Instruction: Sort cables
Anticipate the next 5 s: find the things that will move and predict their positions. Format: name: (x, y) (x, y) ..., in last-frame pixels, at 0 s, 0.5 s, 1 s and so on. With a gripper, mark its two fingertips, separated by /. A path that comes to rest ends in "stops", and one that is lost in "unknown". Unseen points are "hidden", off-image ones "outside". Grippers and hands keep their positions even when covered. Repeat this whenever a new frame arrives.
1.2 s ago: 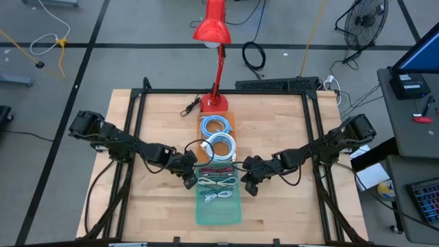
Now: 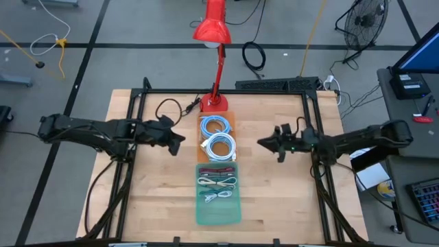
robot's left gripper: (186, 138)/(186, 138) (186, 139)/(186, 139) (186, 139)/(186, 139) (186, 140)/(186, 140) (185, 138)/(185, 138) (167, 127)/(167, 127) (171, 130)/(171, 130) (170, 125)/(170, 126) (173, 137)/(173, 137) stops
robot's right gripper: (256, 141)/(256, 141) (265, 141)/(265, 141) (272, 142)/(272, 142) stops

